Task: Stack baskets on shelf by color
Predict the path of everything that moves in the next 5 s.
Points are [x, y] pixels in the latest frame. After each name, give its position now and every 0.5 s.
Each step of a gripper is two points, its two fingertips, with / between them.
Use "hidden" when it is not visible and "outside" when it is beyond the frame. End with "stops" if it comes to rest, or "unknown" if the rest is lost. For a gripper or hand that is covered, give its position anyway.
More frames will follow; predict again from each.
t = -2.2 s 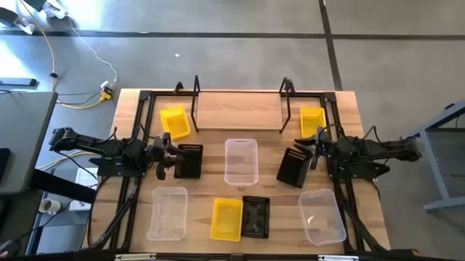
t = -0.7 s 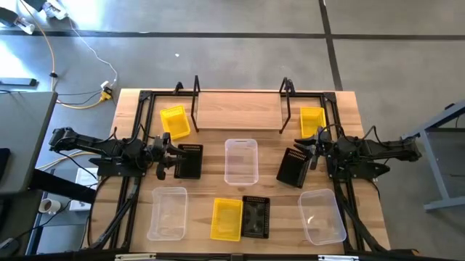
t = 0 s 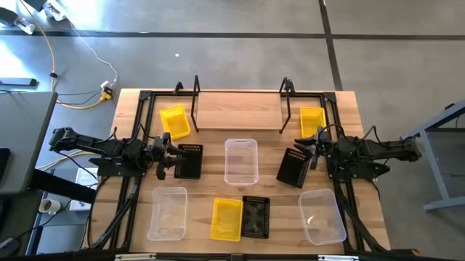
robot's right gripper: [293, 145]/[294, 141] [293, 145]/[294, 141] [293, 145]/[294, 141] [298, 136]/[298, 133] [312, 122]/[311, 119] [281, 147]/[281, 144] [265, 190]/[265, 185] [263, 217]/[263, 213] [259, 236]/[258, 228] [255, 243]/[254, 235] [255, 243]/[254, 234]

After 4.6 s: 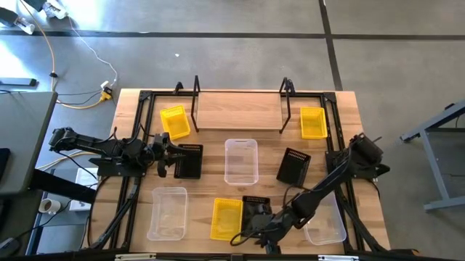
black slotted basket: [256, 217] [255, 217] [255, 217] [257, 218] [258, 197] [266, 143] [272, 99] [266, 98] [258, 98] [261, 102] [266, 107]
robot's right gripper: [255, 243]/[254, 235] [257, 241]/[256, 233] [261, 237]/[261, 235] [267, 239]/[267, 239] [266, 209]/[266, 209] [270, 144]/[270, 144] [275, 119]/[275, 119] [269, 116]/[269, 116] [258, 115]/[258, 115] [263, 120]/[263, 120] [269, 125]/[269, 125]

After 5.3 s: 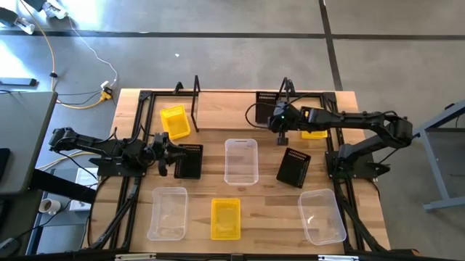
robot's right gripper: [271, 123]/[271, 123] [271, 123]/[271, 123] [270, 125]/[270, 125] [272, 125]/[272, 125] [272, 124]/[272, 124] [272, 125]/[272, 125] [272, 126]/[272, 125] [272, 125]/[273, 122] [273, 125]/[274, 122] [266, 124]/[268, 121] [259, 139]/[261, 136]

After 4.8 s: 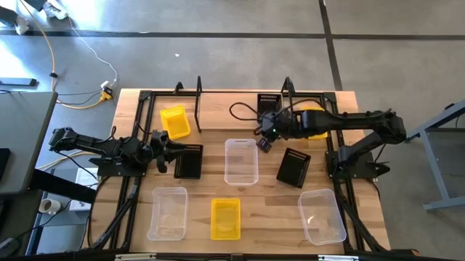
clear plastic basket: [168, 213] [168, 213] [168, 213] [168, 213] [168, 213] [168, 213] [168, 213] [168, 213] [168, 214] [169, 218] [171, 223]
robot's left gripper: [187, 147]/[187, 151] [187, 152]/[187, 155] [180, 152]/[176, 156] [178, 153]/[175, 158] [174, 182]/[172, 189] [166, 213]/[165, 221] [160, 225]/[160, 234] [162, 233]/[162, 242] [164, 237]/[163, 246] [165, 234]/[165, 243] [167, 246]/[167, 247]
robot's right gripper: [260, 132]/[262, 129] [259, 145]/[261, 143] [262, 149]/[264, 147] [269, 150]/[271, 148] [275, 151]/[277, 148] stops

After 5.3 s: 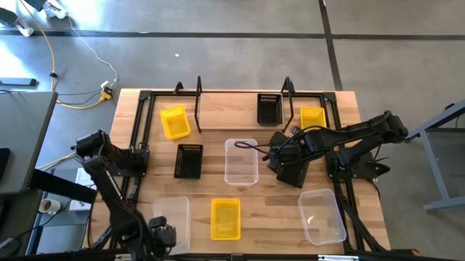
clear plastic basket: [171, 225] [187, 215] [202, 187] [215, 149] [225, 113] [223, 106] [218, 106] stops
robot's left gripper: [167, 254]/[167, 254] [180, 246]/[180, 246] [196, 217]/[196, 217] [214, 172]/[214, 172] [219, 137]/[219, 137] [215, 128]/[215, 128] [212, 127]/[212, 127] [212, 126]/[212, 126] [211, 127]/[211, 127] [211, 124]/[211, 128] [212, 119]/[212, 126]
robot's right gripper: [274, 149]/[276, 147] [273, 149]/[275, 146] [273, 143]/[275, 140] [272, 122]/[275, 120] [278, 108]/[280, 106] [279, 104]/[282, 102] stops

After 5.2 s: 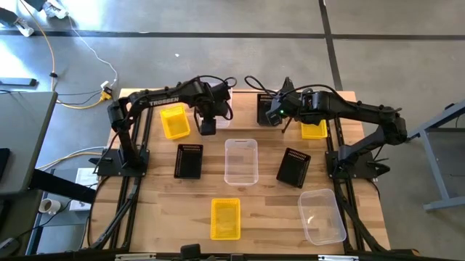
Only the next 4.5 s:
robot's left gripper: [212, 117]/[212, 124] [209, 115]/[209, 122] [202, 121]/[202, 129] [195, 138]/[196, 146] [188, 150]/[189, 158] [176, 150]/[178, 158] stops
robot's right gripper: [280, 103]/[283, 102] [274, 116]/[277, 114] [261, 141]/[263, 139] [250, 170]/[250, 166] [236, 203]/[235, 194] [235, 236]/[233, 227] [231, 242]/[229, 233] [224, 239]/[223, 230] [229, 245]/[227, 237] [231, 242]/[230, 234]

